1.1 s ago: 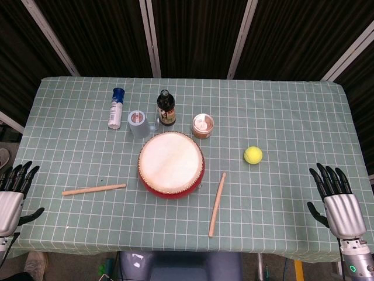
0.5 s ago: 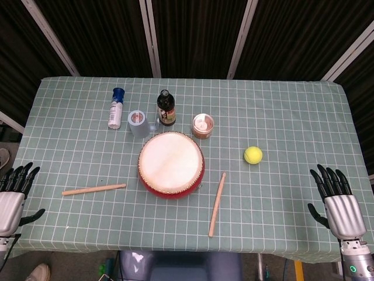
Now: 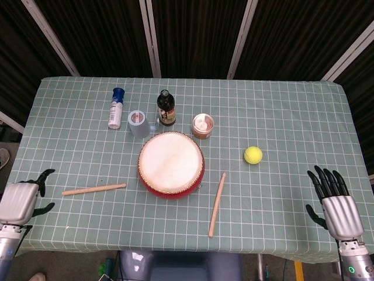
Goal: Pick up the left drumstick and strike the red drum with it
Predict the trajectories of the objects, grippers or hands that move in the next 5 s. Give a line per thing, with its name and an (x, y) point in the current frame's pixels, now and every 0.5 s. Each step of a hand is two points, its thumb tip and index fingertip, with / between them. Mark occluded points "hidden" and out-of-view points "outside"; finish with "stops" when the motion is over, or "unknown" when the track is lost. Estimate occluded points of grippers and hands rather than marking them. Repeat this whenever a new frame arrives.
wooden drumstick: (94, 190) (94, 190) (94, 190) (94, 190) (94, 190) (96, 190) (102, 183) (113, 165) (129, 150) (125, 158) (134, 147)
left robot hand: (54, 204)/(55, 170) (71, 197)/(71, 187) (79, 196)/(79, 188) (81, 194)/(81, 188) (82, 194)/(82, 188) (83, 194)/(84, 188) (86, 185)/(87, 179) (95, 165)/(96, 159) (111, 151)/(111, 145) (109, 161)/(109, 156) (116, 149)/(116, 142)

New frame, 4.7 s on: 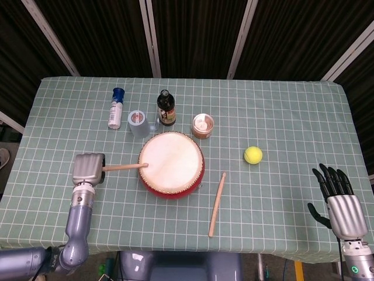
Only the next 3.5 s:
wooden drumstick: (119, 167) (144, 133) (135, 154) (129, 167) (124, 176) (106, 188) (109, 194) (109, 194)
left robot hand: (103, 172)/(103, 166) (124, 135)/(124, 127) (116, 154)/(117, 148) (110, 167)/(113, 160) (104, 175)/(107, 168) (92, 187)/(93, 181) (78, 196)/(83, 171) (71, 198)/(72, 155)

